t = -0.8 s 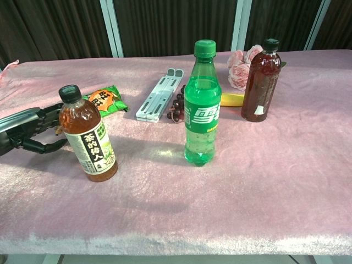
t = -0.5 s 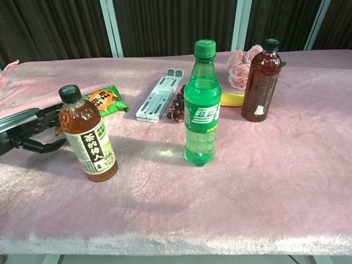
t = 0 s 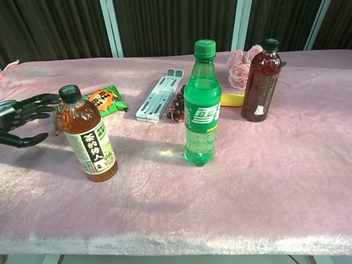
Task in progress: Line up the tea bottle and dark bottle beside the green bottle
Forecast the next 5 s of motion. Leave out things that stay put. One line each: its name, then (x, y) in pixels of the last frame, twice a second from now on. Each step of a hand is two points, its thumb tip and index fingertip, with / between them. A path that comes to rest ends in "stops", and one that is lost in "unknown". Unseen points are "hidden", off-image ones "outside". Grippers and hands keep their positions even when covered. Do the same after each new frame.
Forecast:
tea bottle with cream label: (88, 136) (88, 136) (88, 136) (94, 137) (103, 120) (143, 100) (159, 107) (159, 117) (158, 122) (155, 124) (152, 124)
left robot hand: (48, 134)/(61, 97) (23, 164)/(43, 104) (65, 160)/(67, 106) (93, 156)/(87, 109) (106, 136)/(99, 96) (150, 115)/(141, 76) (166, 120)/(158, 83) (166, 129)/(159, 93) (165, 135)/(158, 98) (162, 137)/(155, 100) (155, 143)/(148, 97)

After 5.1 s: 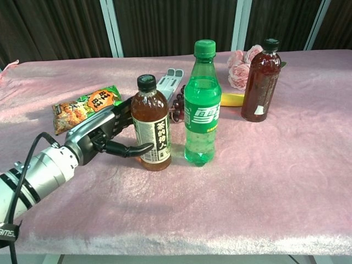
dark red bottle: (261, 82) (261, 82) (261, 82) (261, 82) (262, 81) (263, 85) (261, 104) (256, 118) (250, 121) stops
left robot hand: (153, 145)/(146, 96) (26, 141)/(27, 75) outside outside outside outside outside outside outside outside outside
right robot hand: outside outside (345, 78)/(347, 40) (284, 78)/(284, 50) (256, 74)/(258, 55) (257, 77)/(261, 58) (257, 98)/(259, 73) (251, 112)/(251, 84) (249, 117)/(242, 78) (254, 114)/(240, 72) outside

